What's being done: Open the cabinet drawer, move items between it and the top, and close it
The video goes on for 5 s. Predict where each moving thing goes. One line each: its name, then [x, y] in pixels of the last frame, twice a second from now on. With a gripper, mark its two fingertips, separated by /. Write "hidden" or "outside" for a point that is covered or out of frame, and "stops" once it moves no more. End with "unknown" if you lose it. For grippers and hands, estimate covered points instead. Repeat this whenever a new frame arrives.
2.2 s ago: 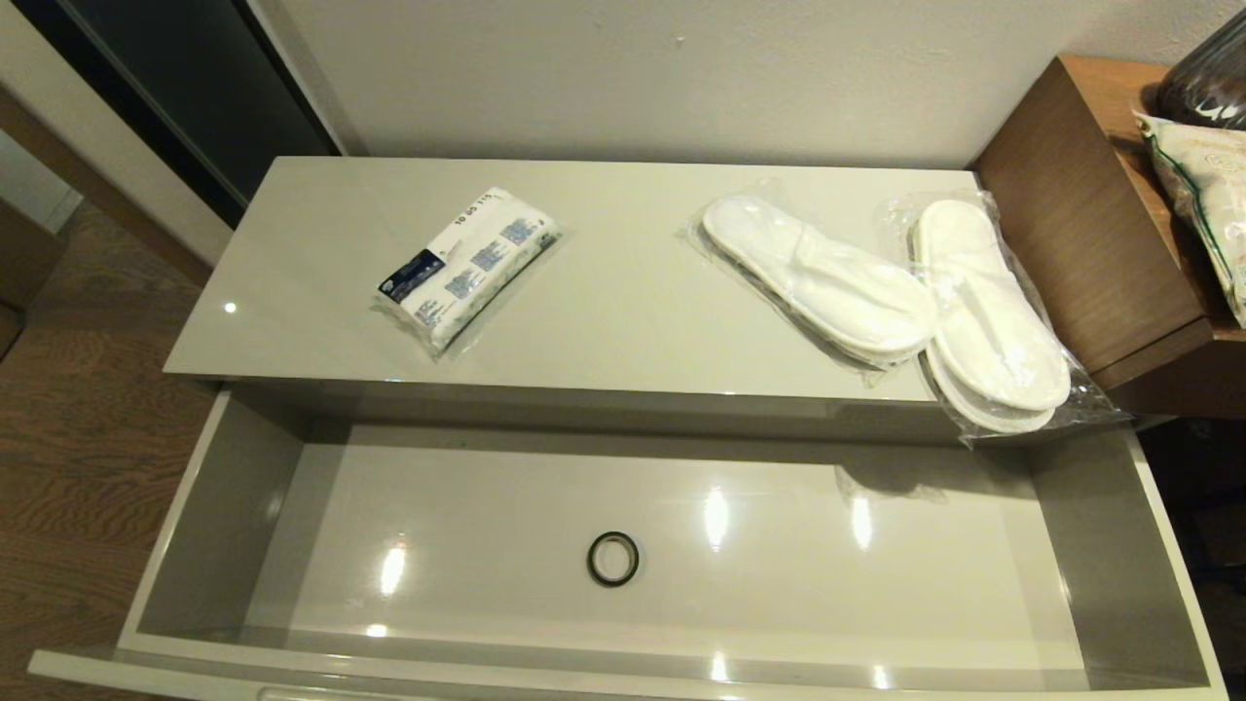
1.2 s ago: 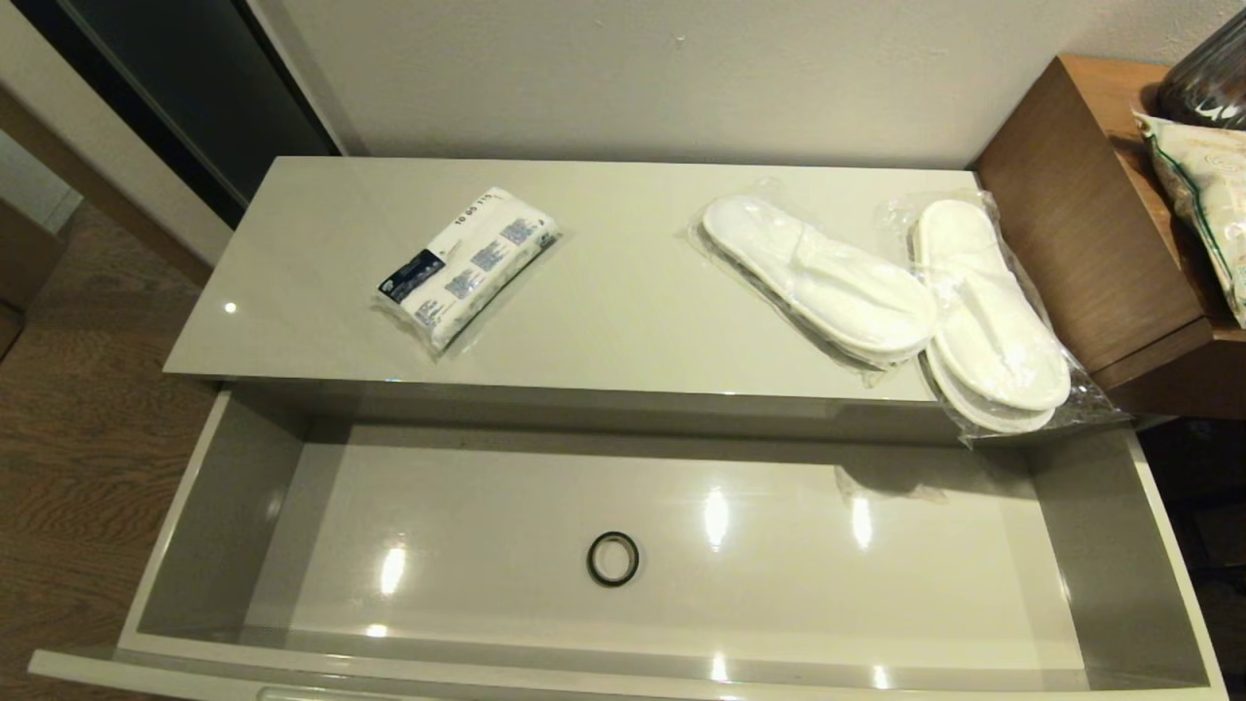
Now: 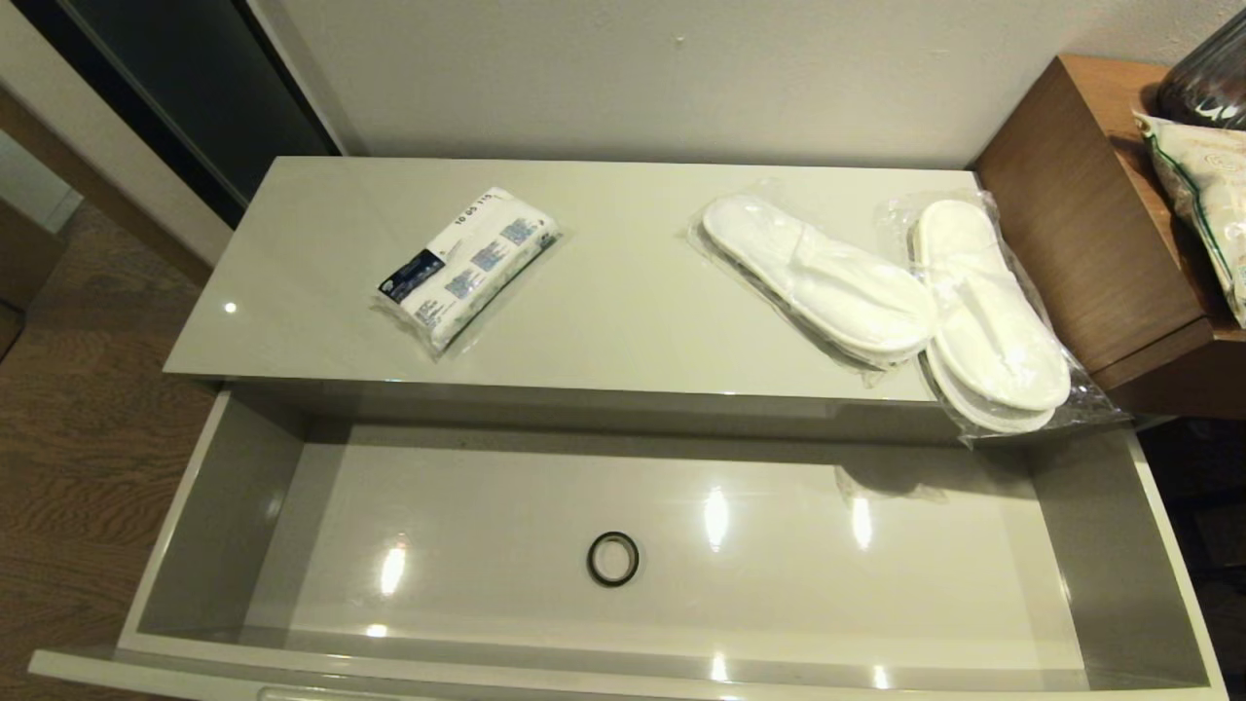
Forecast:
white and blue tissue pack: [467, 269] [463, 278] [463, 278] [463, 278] [463, 278] [463, 278] [462, 278] [460, 278] [453, 290] [445, 305] [405, 379]
robot's left gripper: outside outside outside outside outside [210, 192]/[215, 192] [414, 244]/[454, 247] [413, 287]/[482, 302] [418, 330]/[480, 351] [428, 346]/[466, 359] [366, 362]/[378, 366]

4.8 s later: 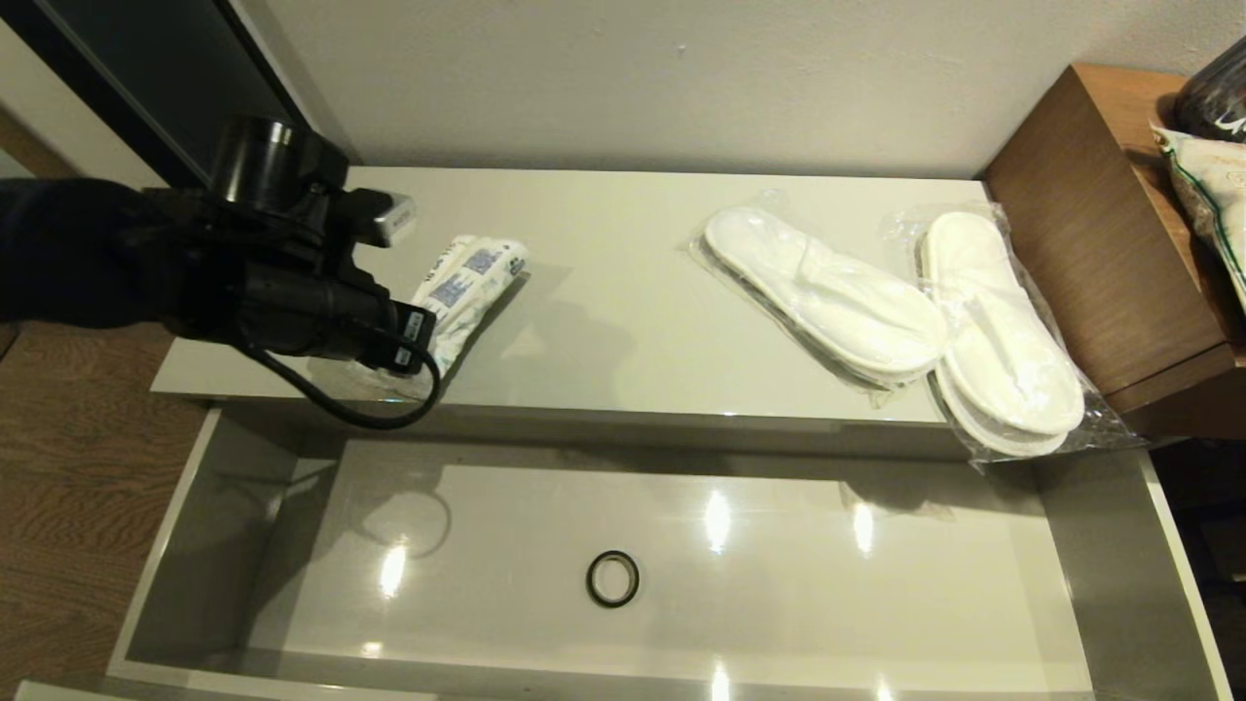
white and blue tissue pack: [440, 313] [376, 479] [362, 623] [374, 608] [378, 600] [378, 600] [378, 600] [401, 577] [421, 557] stops
robot's left gripper: [411, 335]/[429, 340] [290, 534]/[296, 536] [268, 682]/[272, 685] [318, 633]/[322, 635] [261, 614]/[266, 616] outside outside outside outside outside outside

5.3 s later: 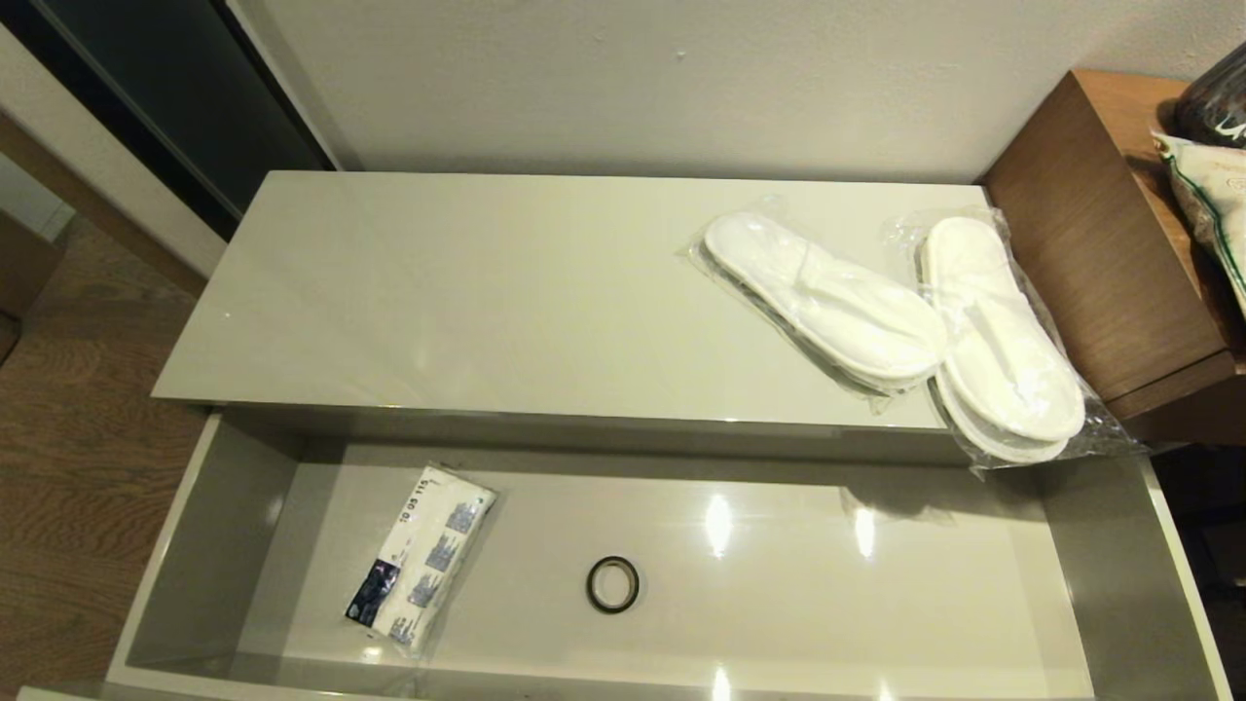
wrapped white slippers: [827, 298] [827, 300] [827, 302] [824, 303] [814, 299] [806, 296] [804, 300] [800, 307] [781, 321] [784, 321] [805, 344]
robot's right gripper: outside [1036, 524]/[1038, 522] outside [993, 333]/[995, 333] [863, 332]/[865, 332] [864, 342]/[875, 341] [850, 336]/[905, 333] [827, 343]/[898, 340] [809, 390]/[875, 379] [822, 405]/[869, 397] [854, 392]/[893, 386]

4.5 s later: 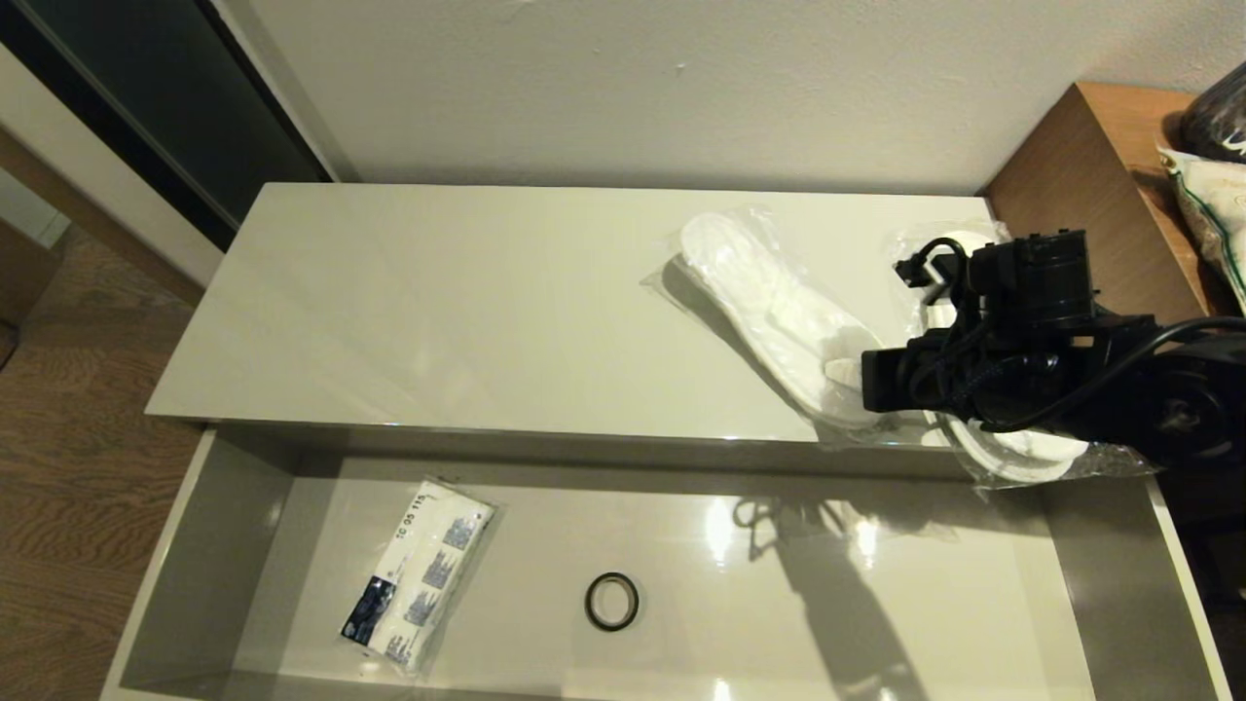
wrapped white slippers: [785, 321] [807, 345] [828, 369] [858, 433] [884, 558] [848, 603] [770, 590] [727, 582] stops
robot's right gripper: [823, 406]/[870, 397] [857, 391]/[894, 386] [900, 411]/[909, 409] [952, 461]/[960, 458] [1019, 630]/[1025, 624] [962, 654]/[968, 648] [827, 614]/[833, 610] [796, 632]/[812, 622] [785, 638]/[839, 604] [808, 562]/[888, 523] [915, 517]/[1007, 498]

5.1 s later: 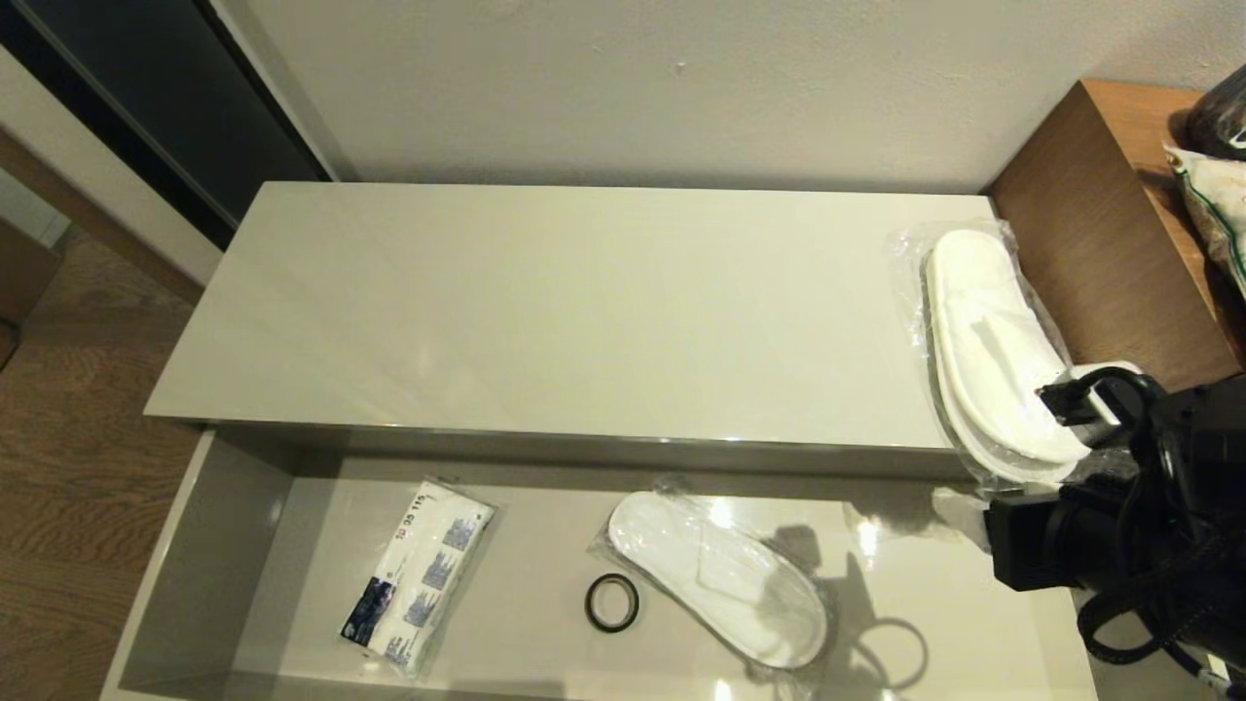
wrapped white slippers: [1005, 358] [1005, 358] [1005, 358] [1005, 358] [995, 342] [985, 319] [984, 310] [993, 315] [1018, 362] [1054, 443] [1090, 524]
robot's right gripper: [928, 510]/[1011, 495] [1022, 458]/[1025, 458] [1041, 456]/[1058, 457] [1008, 458]/[1094, 468] [964, 419]/[1067, 437] [934, 415]/[1037, 433] [941, 409]/[1006, 421] [964, 422]/[1011, 429] [999, 436]/[1016, 439] [1037, 483]/[1049, 484] [1131, 605]/[1142, 603]

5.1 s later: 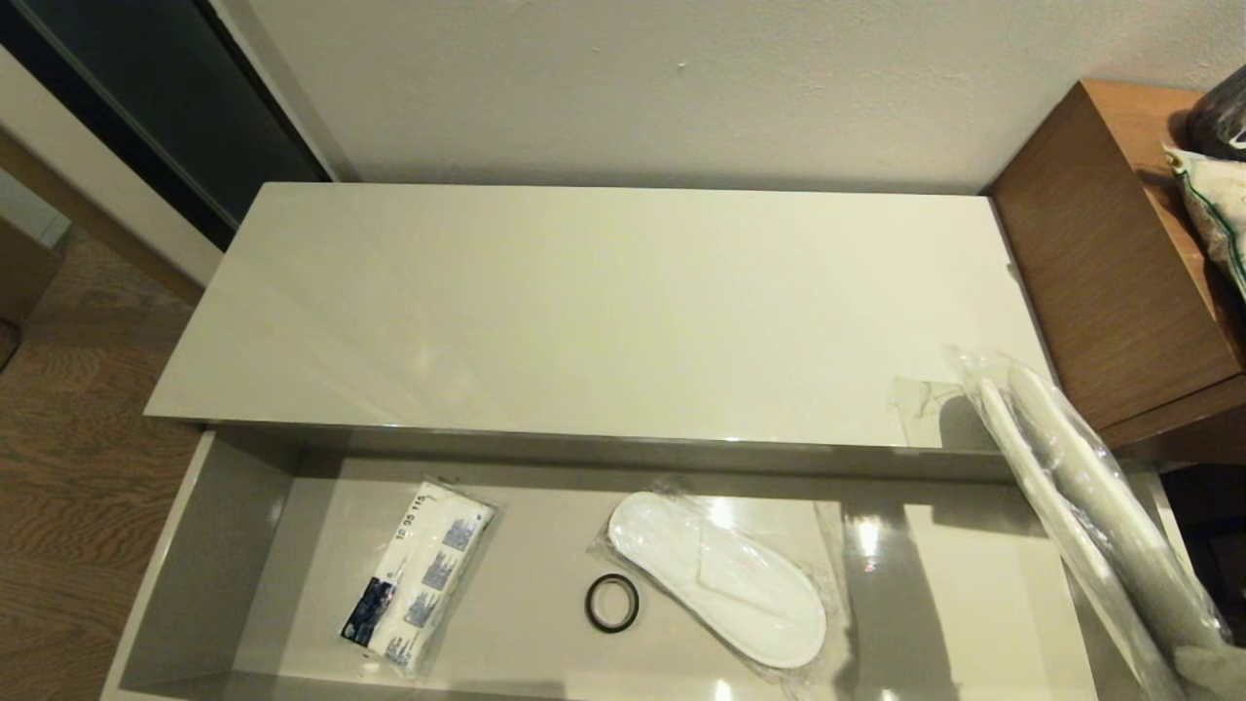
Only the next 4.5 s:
wrapped white slippers: [1100, 545] [1093, 585] [1076, 596] [1008, 594] [960, 594] [941, 582] stops
robot's right gripper: [1169, 666]/[1179, 664] outside outside [1067, 690]/[1077, 690] [986, 679]/[995, 679] [918, 629]/[926, 629] [906, 619]/[917, 620] [879, 614]/[945, 624] [889, 628]/[984, 637] [928, 635]/[1039, 639]

